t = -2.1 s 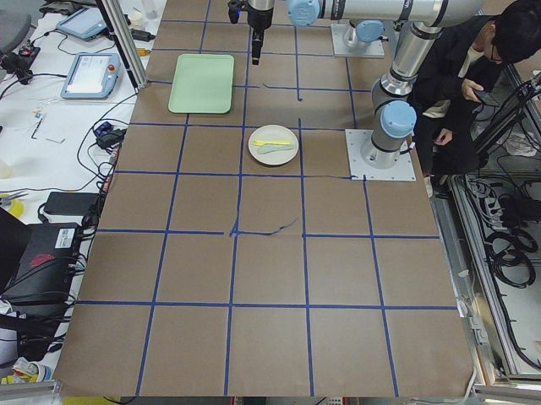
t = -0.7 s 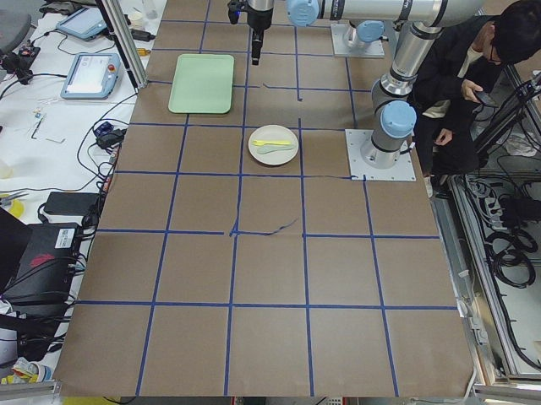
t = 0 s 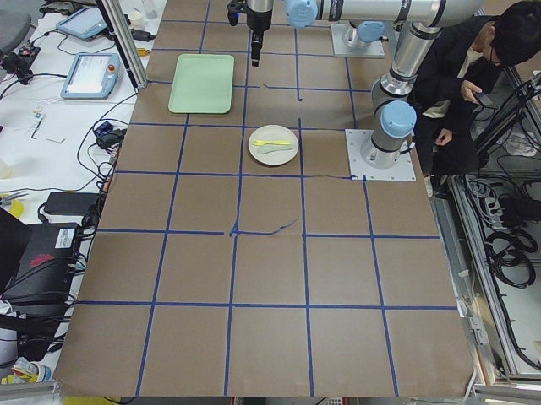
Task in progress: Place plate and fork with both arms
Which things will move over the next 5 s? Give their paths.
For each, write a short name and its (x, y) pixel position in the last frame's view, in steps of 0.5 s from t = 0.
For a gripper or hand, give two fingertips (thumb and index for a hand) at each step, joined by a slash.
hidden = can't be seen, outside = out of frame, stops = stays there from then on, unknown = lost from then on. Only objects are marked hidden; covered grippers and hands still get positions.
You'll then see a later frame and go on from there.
white round plate: (273, 145) (273, 145) (273, 145) (273, 145) (273, 146) (257, 132) (228, 107) (203, 85) (198, 83) stops
yellow plastic fork: (271, 143) (271, 143) (271, 143) (271, 143) (272, 144) hidden hidden hidden hidden hidden (197, 78)
pale green spoon: (275, 149) (275, 149) (275, 149) (275, 149) (275, 151) hidden hidden hidden hidden hidden (197, 83)
right gripper: (255, 67)/(255, 63) (258, 89)/(258, 85) (265, 118)/(265, 114) (273, 152)/(273, 147) (276, 170)/(276, 165) (258, 153)/(258, 149) (230, 128)/(230, 124) (204, 106)/(204, 102) (194, 103)/(194, 98) (197, 98)/(197, 94) (213, 93)/(213, 89)
hand on the right: (481, 90)/(478, 103) (480, 91)/(478, 104) (480, 91)/(478, 104) (480, 92)/(478, 104) (480, 92)/(478, 105) (482, 86)/(480, 101) (486, 77)/(485, 95) (488, 71)/(488, 90) (481, 82)/(482, 96) (479, 89)/(478, 100) (482, 91)/(477, 103)

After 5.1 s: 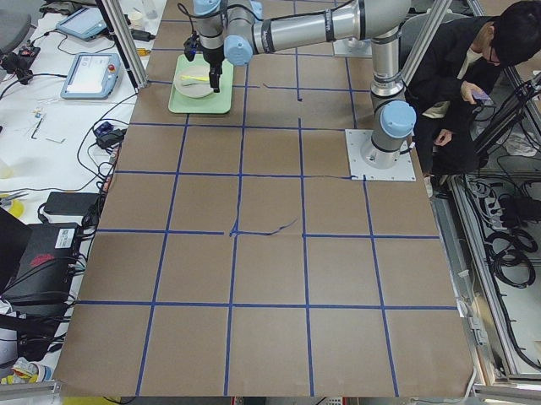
yellow plastic fork: (197, 78) (197, 78) (197, 78) (197, 78) (197, 78) (197, 78) (197, 78) (197, 78) (197, 78) (198, 75) (199, 65)
right gripper: (216, 92)/(216, 88) (226, 89)/(226, 84) (237, 85)/(237, 81) (247, 82)/(247, 78) stops
left gripper: outside outside outside (211, 50)/(211, 46) (205, 63)/(205, 59) (203, 69)/(203, 66) (202, 75)/(202, 71) (200, 80)/(200, 76) (201, 80)/(201, 77) (201, 78)/(201, 75) (202, 67)/(202, 65)

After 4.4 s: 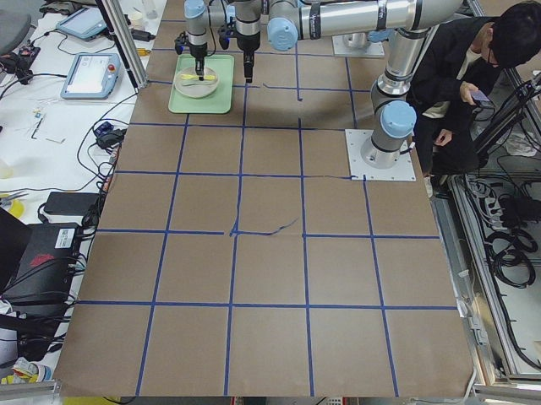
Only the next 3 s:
yellow plastic fork: (198, 77) (199, 67) (200, 58) (204, 61) stops
left gripper: (201, 80)/(201, 77) (202, 70)/(202, 67) (203, 59)/(203, 57) (209, 49)/(209, 46) (212, 44)/(212, 40) outside outside

